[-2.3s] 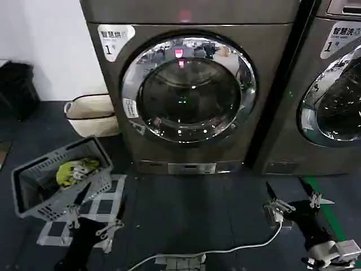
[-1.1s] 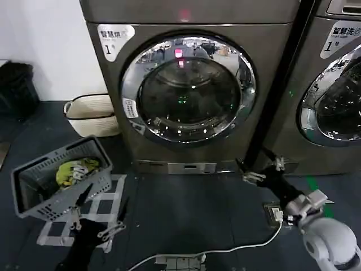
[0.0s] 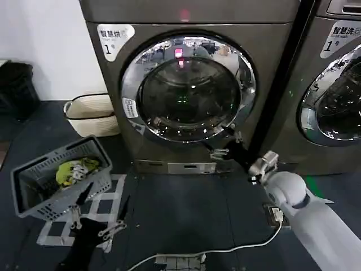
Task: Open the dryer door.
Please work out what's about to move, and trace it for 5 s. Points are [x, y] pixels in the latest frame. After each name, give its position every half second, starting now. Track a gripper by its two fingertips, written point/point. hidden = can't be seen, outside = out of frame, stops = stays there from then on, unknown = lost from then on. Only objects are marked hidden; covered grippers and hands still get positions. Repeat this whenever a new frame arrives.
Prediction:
round chrome and glass dryer door: [189, 89] [189, 89] [189, 89] [189, 89] [189, 89] [189, 89] [189, 89] [189, 89] [188, 91] [187, 95] [187, 102]
left gripper: [93, 182]/[129, 195] [93, 182]/[129, 195] [93, 182]/[129, 195] [94, 182]/[129, 195] [95, 182]/[131, 195] [96, 182]/[133, 195] [96, 182]/[133, 195] [96, 182]/[132, 195] [95, 181]/[131, 194] [93, 180]/[129, 193] [88, 175]/[124, 188]
right gripper: [202, 142]/[222, 126] [188, 138]/[208, 122] [173, 136]/[192, 119] [160, 134]/[176, 117] [148, 132]/[164, 114] [138, 129]/[154, 112] [130, 126]/[146, 110] [126, 127]/[142, 110] [124, 133]/[137, 113] [125, 142]/[134, 117] [135, 160]/[140, 130]

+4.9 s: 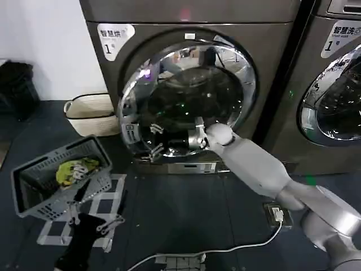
round chrome and glass dryer door: [187, 101] [189, 108] [192, 115] [199, 123] [208, 131] [222, 139] [236, 145] [239, 145] [260, 149] [277, 152] [290, 153]
left gripper: [90, 178]/[126, 191] [79, 164]/[115, 176] [68, 149]/[103, 161] [87, 133]/[117, 151] [120, 128]/[143, 152] [148, 135]/[169, 161] [171, 141]/[189, 171] [193, 148]/[209, 182] [218, 148]/[232, 187] [238, 152]/[251, 192] [261, 154]/[275, 194]
right gripper: [133, 156]/[139, 128] [140, 174]/[145, 141] [148, 193]/[151, 155] [165, 211]/[162, 167] [188, 230]/[180, 181] [215, 250]/[203, 195] [232, 257]/[222, 197] [241, 228]/[238, 179] [268, 215]/[270, 167] [315, 195]/[316, 159] [346, 182]/[351, 157]

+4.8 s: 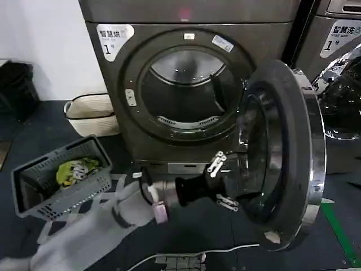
round chrome and glass dryer door: [284, 153] [298, 153] [311, 150] [319, 146] [323, 141] [326, 135] [326, 128] [325, 120] [323, 117] stops
left gripper: [248, 152]/[262, 194] [280, 155]/[293, 195] [311, 153]/[319, 195] [331, 149]/[339, 190] [326, 142]/[335, 180] [304, 129]/[311, 161] [288, 120]/[294, 147] [280, 115]/[287, 140] [280, 114]/[287, 140] [272, 124]/[281, 151] [257, 137]/[268, 167]

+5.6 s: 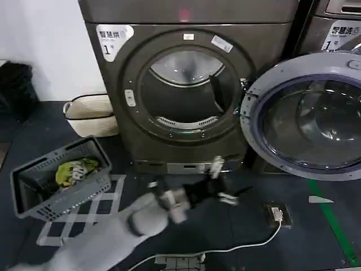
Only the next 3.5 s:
left gripper: [240, 154]/[253, 187] [159, 161]/[176, 184] [111, 159]/[129, 176] [91, 155]/[94, 176] [90, 159]/[82, 179] [85, 167]/[79, 181] [83, 168]/[78, 179] [81, 169]/[78, 177]

